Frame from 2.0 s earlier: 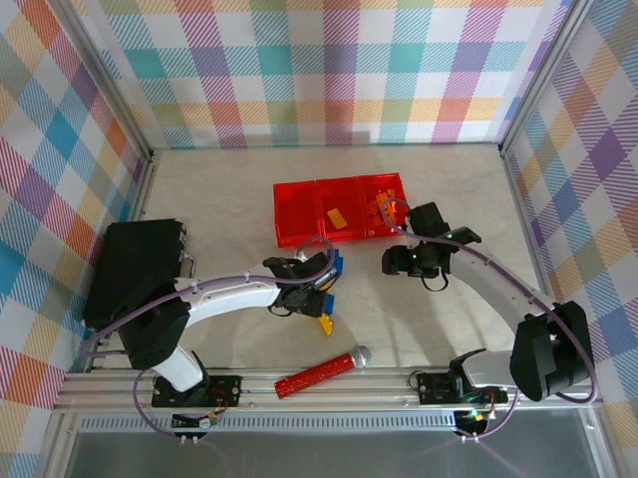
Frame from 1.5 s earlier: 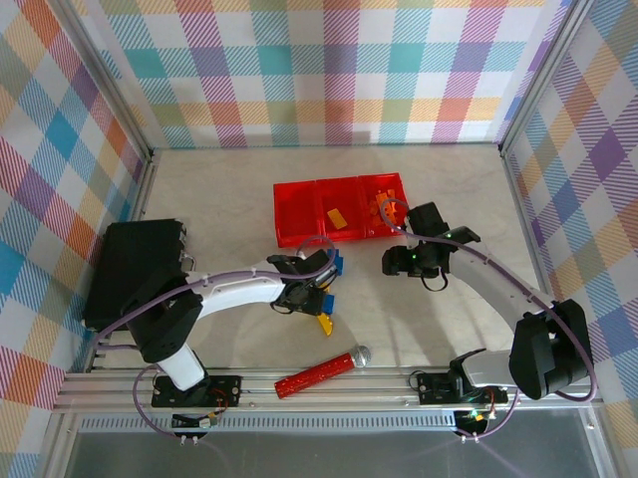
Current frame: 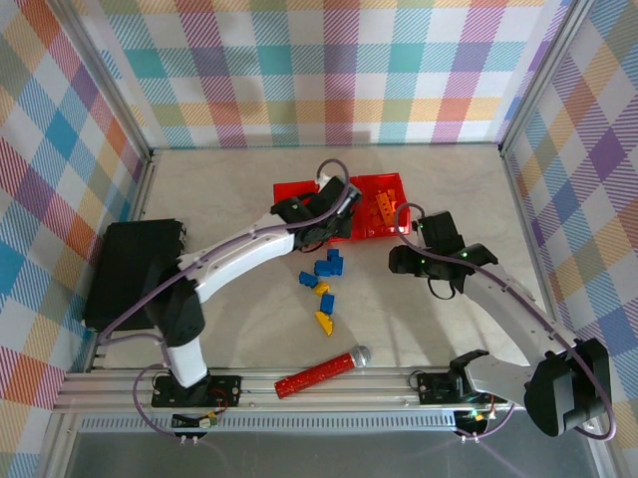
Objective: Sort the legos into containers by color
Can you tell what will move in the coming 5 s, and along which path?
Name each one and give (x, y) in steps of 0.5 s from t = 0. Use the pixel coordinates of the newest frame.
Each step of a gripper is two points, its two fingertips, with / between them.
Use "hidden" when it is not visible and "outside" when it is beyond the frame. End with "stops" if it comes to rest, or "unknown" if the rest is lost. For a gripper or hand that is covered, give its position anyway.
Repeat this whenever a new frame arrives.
robot's left gripper: (329, 217)/(340, 218) (332, 201)/(343, 202) (344, 188)/(367, 190) (309, 208)/(343, 211) (306, 299)/(342, 303) (304, 312)/(342, 312) (309, 322)/(342, 317) (312, 327)/(337, 322) (314, 326)/(322, 324) (322, 299)/(330, 298) (326, 226)/(334, 226)
robot's right gripper: (395, 260)/(419, 262) (405, 263)/(429, 265) (409, 267)/(433, 270) (410, 271)/(435, 275) (394, 273)/(420, 280) (394, 273)/(426, 281) (395, 277)/(428, 285) (395, 278)/(428, 285) (395, 278)/(428, 285) (396, 276)/(429, 284) (401, 262)/(434, 274)

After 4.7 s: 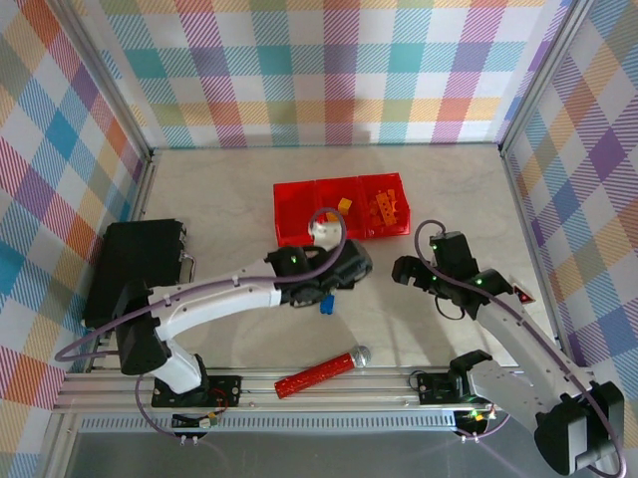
robot's left gripper: (331, 264)/(339, 264) (338, 211)/(345, 211) (344, 207)/(350, 207) (333, 203)/(358, 204) (292, 218)/(328, 218) (303, 281)/(340, 290) (305, 301)/(336, 309) (311, 308)/(334, 313) (317, 304)/(329, 306) (327, 286)/(337, 287) (288, 214)/(299, 213)
robot's right gripper: (400, 270)/(433, 279) (400, 264)/(432, 276) (400, 270)/(432, 283) (399, 271)/(430, 283) (398, 271)/(429, 284) (396, 277)/(426, 291) stops

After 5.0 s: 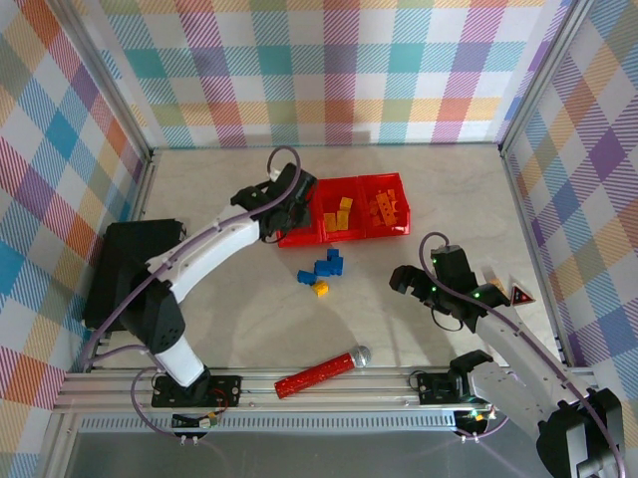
robot's left gripper: (288, 215)/(299, 214) (291, 205)/(301, 204) (290, 208)/(304, 206) (275, 208)/(305, 205) (278, 275)/(315, 269) (296, 297)/(325, 285) (310, 293)/(334, 283) (309, 292)/(322, 287) (323, 277)/(333, 275) (334, 210)/(346, 209) (331, 199)/(342, 199)

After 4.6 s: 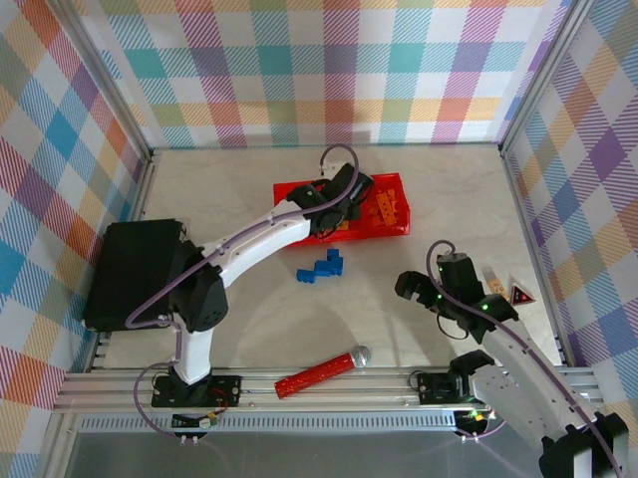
robot's left gripper: (333, 201)/(346, 201) (331, 201)/(343, 200) (329, 203)/(348, 202) (312, 194)/(348, 197) (292, 244)/(315, 272) (293, 259)/(293, 293) (298, 263)/(295, 293) (305, 265)/(302, 287) (305, 273)/(304, 279) (293, 233)/(297, 239) (288, 204)/(295, 208)

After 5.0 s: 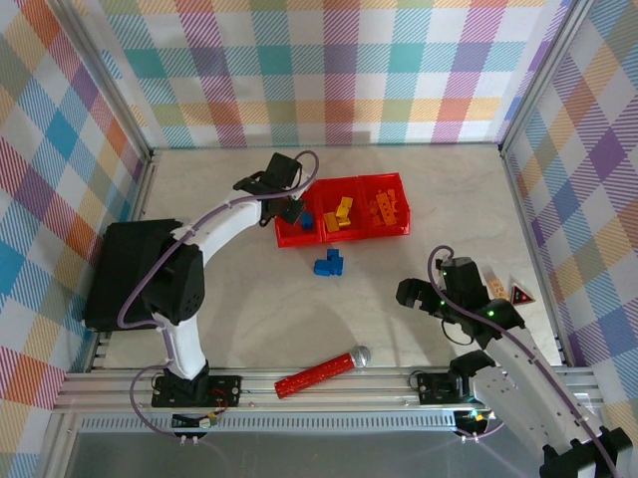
blue lego brick: (323, 268) (323, 268) (323, 268) (323, 268) (323, 268) (323, 268) hidden (300, 260) stops
blue lego brick: (337, 266) (337, 266) (337, 266) hidden hidden hidden hidden hidden hidden (315, 259) (315, 259)
robot's left gripper: (289, 204)/(295, 208) (271, 196)/(292, 206) (275, 226)/(298, 239) (297, 257)/(330, 271) (320, 262)/(350, 268) (340, 272)/(367, 274) (332, 271)/(359, 272) (311, 261)/(340, 263) (311, 252)/(342, 263) (316, 240)/(343, 259) (312, 241)/(336, 259)

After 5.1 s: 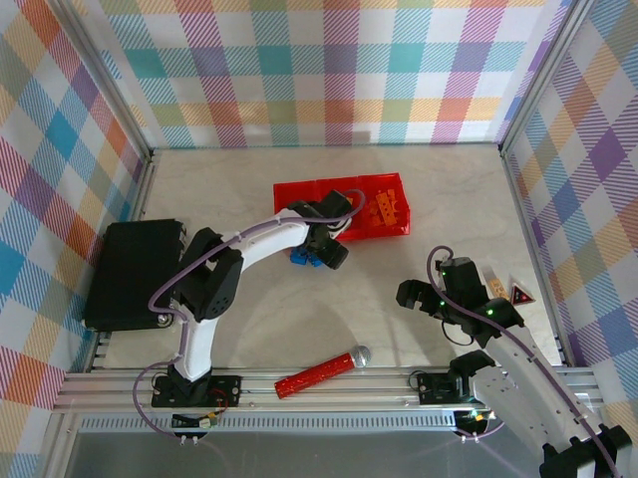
blue lego brick: (315, 259) (313, 259) (312, 259) hidden hidden hidden (289, 203) stops
robot's left gripper: (311, 242)/(334, 259) (312, 250)/(328, 262) (313, 254)/(322, 260) (313, 249)/(321, 254) (296, 205)/(306, 209) (281, 191)/(291, 193) (282, 192)/(298, 194) (260, 185)/(296, 187) (260, 235)/(295, 241) (283, 268)/(312, 278) (291, 252)/(320, 262)
robot's right gripper: (403, 293)/(435, 302) (403, 293)/(435, 302) (403, 293)/(435, 302) (404, 293)/(436, 302) (404, 293)/(436, 302) (404, 293)/(436, 302) (404, 293)/(436, 302) (407, 291)/(439, 301) (414, 263)/(449, 274) (401, 257)/(434, 267) (399, 265)/(432, 275)

